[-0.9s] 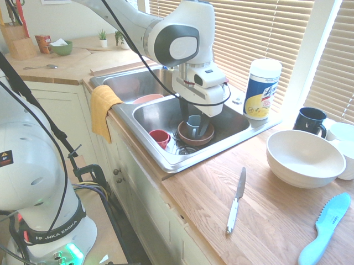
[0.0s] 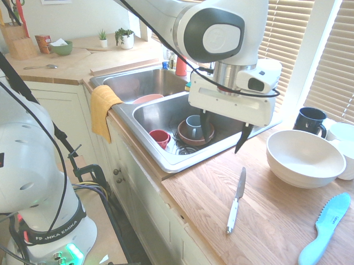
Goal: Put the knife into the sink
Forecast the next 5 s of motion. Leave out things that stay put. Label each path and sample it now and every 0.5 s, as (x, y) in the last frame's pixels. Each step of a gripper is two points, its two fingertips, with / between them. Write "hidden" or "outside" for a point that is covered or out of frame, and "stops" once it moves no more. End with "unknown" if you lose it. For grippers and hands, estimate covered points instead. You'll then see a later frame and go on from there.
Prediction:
table knife with white handle: (237, 200) (237, 200) (237, 200) (237, 200) (237, 200) (237, 189) (236, 172) (220, 131) (205, 123) (202, 140) hidden
gripper: (237, 151)/(209, 140) (244, 188)/(213, 175) (243, 217)/(211, 201) (244, 224)/(213, 207) (241, 220)/(223, 210) (235, 215)/(230, 213) (234, 182)/(232, 181) (212, 134)/(211, 133) (194, 130)/(193, 129) (190, 147)/(190, 147) (191, 156)/(191, 156)

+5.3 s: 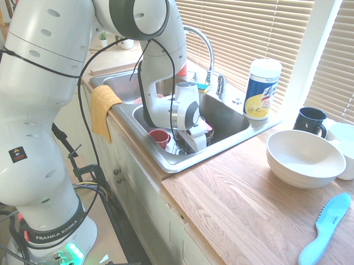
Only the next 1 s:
gripper: (192, 157)/(192, 156) (195, 153)/(194, 152) (201, 146)/(196, 141)

